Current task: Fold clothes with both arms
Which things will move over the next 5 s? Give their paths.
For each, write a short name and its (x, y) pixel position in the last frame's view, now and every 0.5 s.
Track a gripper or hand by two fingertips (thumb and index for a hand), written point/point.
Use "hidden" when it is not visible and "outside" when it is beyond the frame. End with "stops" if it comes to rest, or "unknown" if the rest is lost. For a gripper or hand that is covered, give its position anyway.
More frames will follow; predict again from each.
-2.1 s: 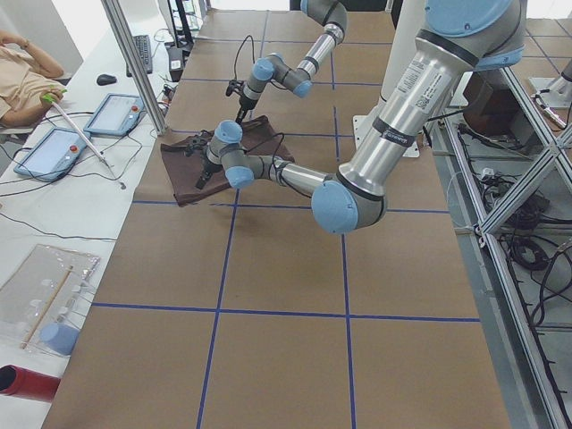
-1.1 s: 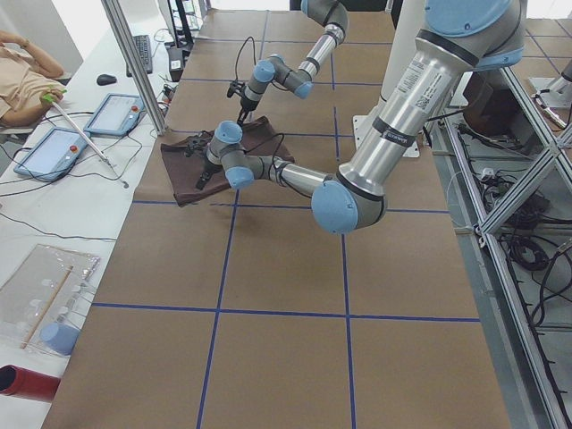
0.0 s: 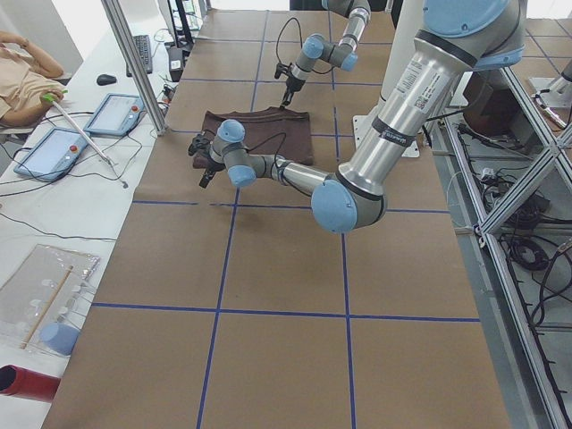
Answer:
dark brown cloth: (255, 139) (261, 134) (265, 131) stops
white reacher stick with green handle: (85, 138) (85, 138) (85, 137) (85, 137) (86, 137) (88, 134) (91, 132) (93, 130) stops
robot's left gripper: (203, 186)/(213, 170) (207, 182)/(217, 166) (209, 182)/(219, 166) (211, 183)/(221, 166) (212, 183)/(222, 167) (212, 183)/(222, 167) (212, 183)/(222, 167) (213, 183)/(222, 167) (213, 183)/(223, 167) (215, 180)/(224, 164) (237, 167)/(243, 149)
robot's right gripper: (280, 110)/(280, 110) (289, 104)/(289, 103) (298, 109)/(298, 101) (308, 114)/(305, 107) (307, 113)/(305, 109) (309, 113)/(307, 109) (308, 111)/(308, 111) (306, 105)/(306, 105) (309, 103)/(309, 103) (308, 103)/(307, 95) (295, 90)/(295, 84)

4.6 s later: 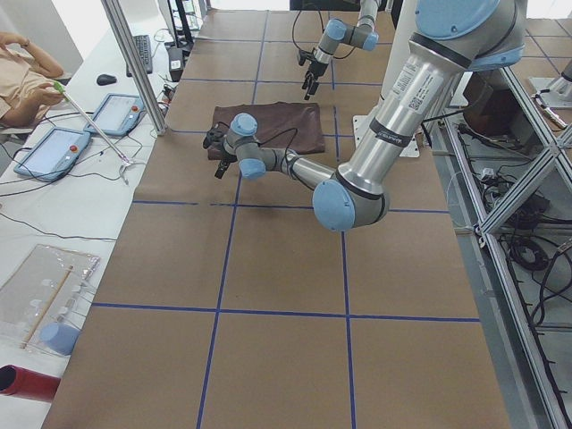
human hand on the right: (55, 86)/(63, 93) (57, 88)/(64, 94) (58, 90)/(65, 95) (59, 91)/(66, 97) (59, 91)/(66, 97) (58, 92)/(66, 97) (58, 93)/(65, 98) (57, 94)/(64, 99) (44, 75)/(52, 78) (30, 55)/(39, 57) (22, 44)/(32, 44)
human hand on the left: (5, 46)/(0, 44) (5, 44)/(0, 42) (4, 43)/(0, 40) (4, 42)/(0, 39) (4, 44)/(0, 41) (3, 43)/(0, 41) (3, 43)/(0, 40) (3, 43)/(0, 39) (7, 46)/(3, 45) (12, 50)/(6, 50) (14, 52)/(8, 53)
robot's left gripper: (218, 177)/(227, 160) (252, 163)/(256, 144) (301, 153)/(300, 135) (319, 152)/(318, 145) (321, 153)/(319, 146) (320, 149)/(320, 149) (320, 148)/(320, 148) (319, 148)/(319, 148) (316, 147)/(316, 147) stops
robot's right gripper: (306, 100)/(303, 91) (292, 87)/(293, 81) (289, 84)/(290, 77) (288, 83)/(290, 77) (288, 83)/(289, 77) (288, 83)/(289, 77) (286, 86)/(289, 79) (283, 95)/(287, 89) (286, 104)/(290, 97) (289, 106)/(292, 101) (291, 109)/(293, 104)

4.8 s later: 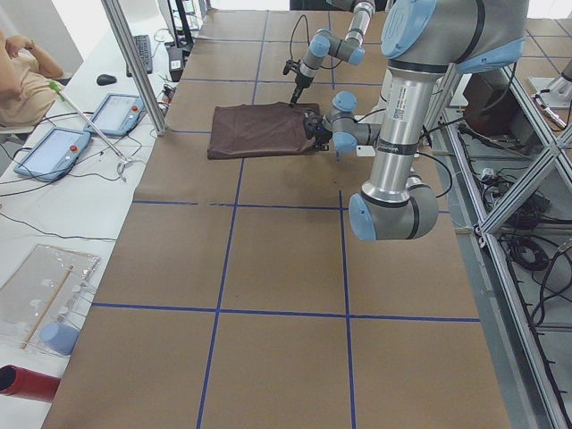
human hand on the right: (21, 43)/(31, 44) (22, 45)/(32, 45) (23, 48)/(32, 46) (24, 51)/(33, 47) (24, 51)/(33, 47) (24, 50)/(34, 47) (24, 50)/(34, 46) (24, 50)/(34, 46) (27, 54)/(36, 51) (33, 64)/(42, 63) (39, 74)/(48, 75)
human hand on the left: (14, 52)/(8, 54) (13, 52)/(7, 51) (12, 53)/(6, 48) (11, 54)/(5, 46) (11, 54)/(4, 46) (11, 54)/(4, 46) (11, 54)/(4, 46) (11, 54)/(4, 46) (10, 53)/(4, 45) (7, 50)/(2, 43) (5, 47)/(1, 41)
robot's right gripper: (291, 107)/(293, 102) (292, 109)/(294, 105) (293, 108)/(293, 108) (293, 107)/(293, 107) (298, 112)/(301, 106) (305, 116)/(310, 109) (308, 116)/(312, 109) (308, 116)/(313, 108) (309, 116)/(313, 109) (311, 113)/(311, 113) (311, 110)/(311, 110)

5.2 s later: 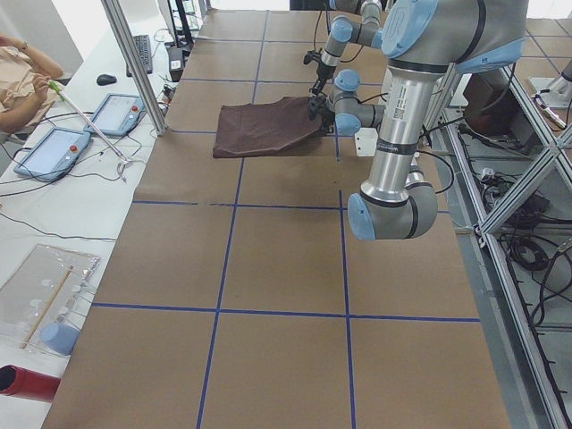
dark brown cloth: (269, 128) (285, 127) (295, 127) (291, 129) (287, 130) stops
human hand on the right: (42, 79)/(50, 80) (50, 86)/(58, 88) (56, 90)/(64, 94) stops
robot's left gripper: (321, 130)/(321, 130) (339, 104)/(339, 104) (323, 107)/(323, 106) (283, 117)/(283, 116) (264, 134)/(264, 134) (261, 141)/(261, 140) (254, 143)/(258, 132) (252, 145)/(258, 129) (252, 145)/(258, 129) (253, 145)/(259, 129) (270, 147)/(275, 131)
robot's right gripper: (313, 102)/(314, 102) (335, 77)/(335, 77) (332, 83)/(332, 82) (307, 93)/(308, 92) (287, 105)/(287, 105) (281, 109)/(281, 109) (277, 108)/(281, 103) (283, 122)/(288, 111) (271, 122)/(275, 110) (241, 105)/(247, 92) (234, 88)/(240, 77)

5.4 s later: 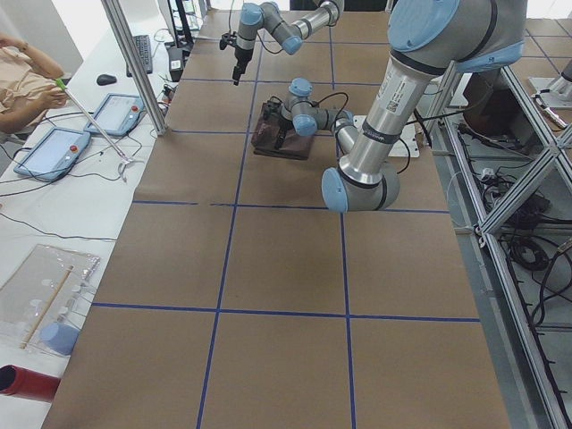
robot's left gripper: (276, 148)/(280, 134) (264, 150)/(267, 136) (237, 157)/(240, 143) (230, 152)/(235, 137) (231, 152)/(238, 136) (224, 160)/(236, 144) (220, 197)/(236, 179) (220, 241)/(233, 219) (244, 302)/(255, 272) (277, 330)/(284, 298) (263, 320)/(271, 288)
robot's right gripper: (236, 85)/(242, 75) (237, 85)/(243, 74) (239, 87)/(245, 76) (246, 93)/(252, 82) (258, 99)/(263, 88) (253, 67)/(256, 56) (259, 26)/(258, 16) (282, 16)/(282, 7) (290, 13)/(292, 4) stops

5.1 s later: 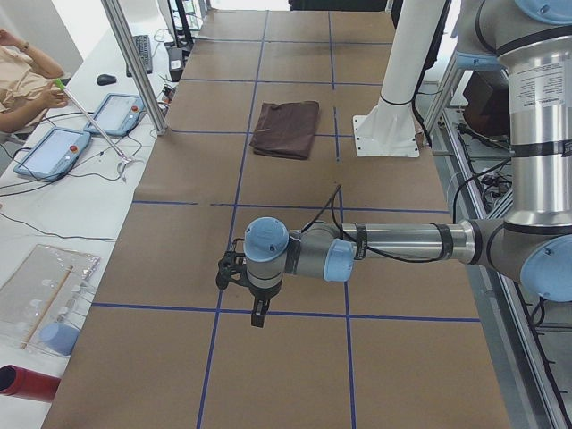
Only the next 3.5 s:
white reacher stick with green handle: (96, 126) (93, 127) (91, 127) (87, 128) (83, 128) (77, 128) (71, 127) (65, 127)

